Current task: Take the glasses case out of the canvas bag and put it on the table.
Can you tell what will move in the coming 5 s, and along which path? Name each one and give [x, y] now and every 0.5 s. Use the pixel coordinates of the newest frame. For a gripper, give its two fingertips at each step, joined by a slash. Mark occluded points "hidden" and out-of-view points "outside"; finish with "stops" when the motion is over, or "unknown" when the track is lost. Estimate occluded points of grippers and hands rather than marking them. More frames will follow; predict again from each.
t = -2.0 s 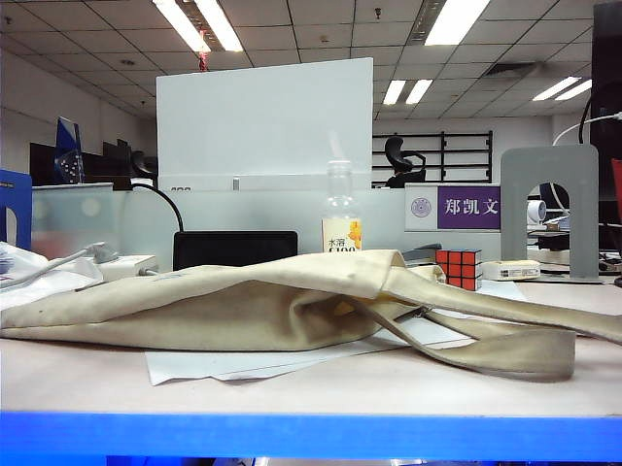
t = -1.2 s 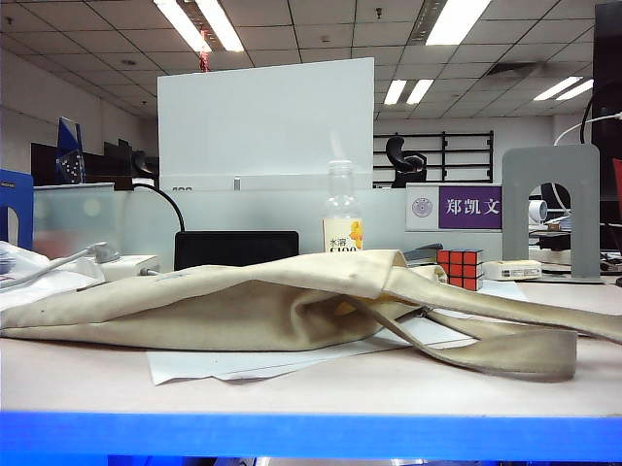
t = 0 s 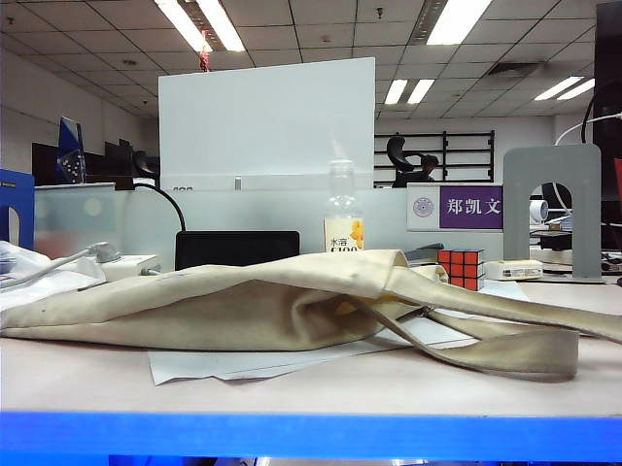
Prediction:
robot's left gripper: outside outside [291, 2]/outside [374, 120]/[380, 114] [482, 224]/[513, 219] [528, 302]/[578, 302] outside outside outside outside outside

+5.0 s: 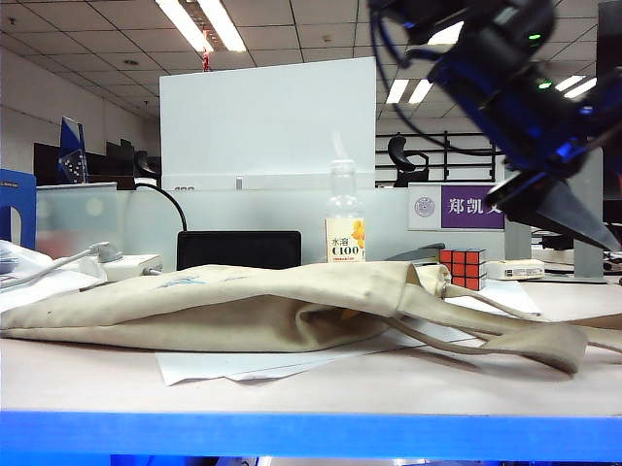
beige canvas tote bag: [260, 309] [260, 309] [261, 309] [262, 309] [262, 309] [267, 302] [282, 274] [301, 239] [319, 210] [320, 216] [321, 216]
white paper sheets: [305, 340] [305, 340] [305, 340] [305, 340] [305, 340] [316, 339] [332, 338] [341, 347] [352, 361] [360, 365] [363, 367]
robot's left gripper: outside [584, 341]/outside outside outside outside outside [613, 31]/[618, 27] outside outside stops

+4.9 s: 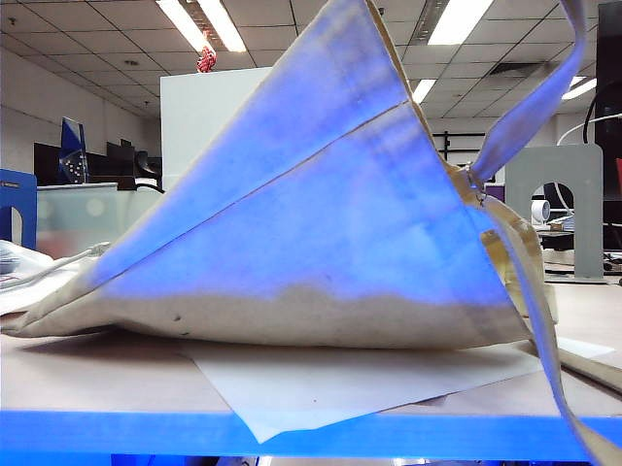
beige canvas tote bag: [321, 216] [321, 219] [322, 242] [318, 332] [316, 353] stops
robot's left gripper: outside outside outside outside outside [525, 35]/outside outside outside stops

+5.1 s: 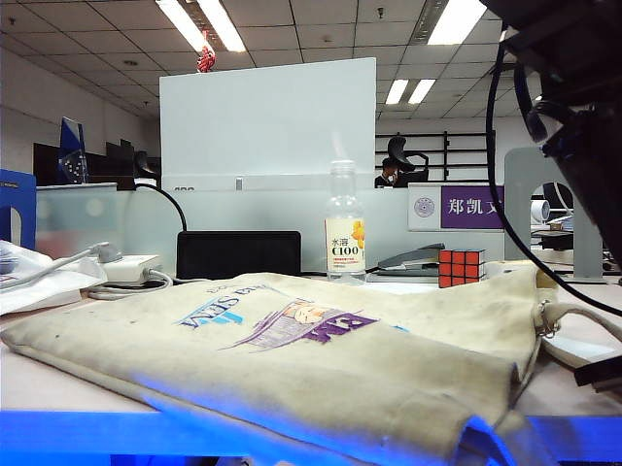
robot's left gripper: outside outside outside outside outside outside outside outside outside [611, 227]/outside [575, 284]/outside

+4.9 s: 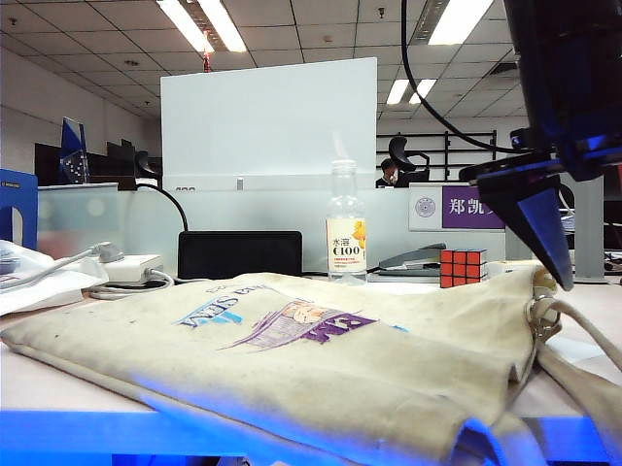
beige canvas tote bag: [315, 353] [315, 353] [316, 354] [323, 357] [334, 323] [332, 247] [322, 213] [321, 222] stops
white paper sheets: [367, 369] [367, 369] [368, 369] [374, 370] [380, 370] stops
robot's left gripper: [584, 283]/outside [602, 307]/outside [591, 351]/outside outside [620, 149]/outside outside outside outside outside outside outside

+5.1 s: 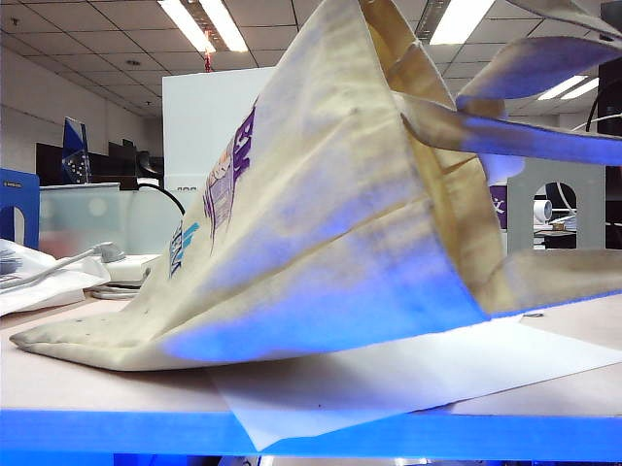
beige canvas tote bag: [318, 219] [318, 219] [318, 219] [318, 217] [318, 221] [326, 301] [330, 358] [332, 354] [335, 347] [340, 332] [346, 315]

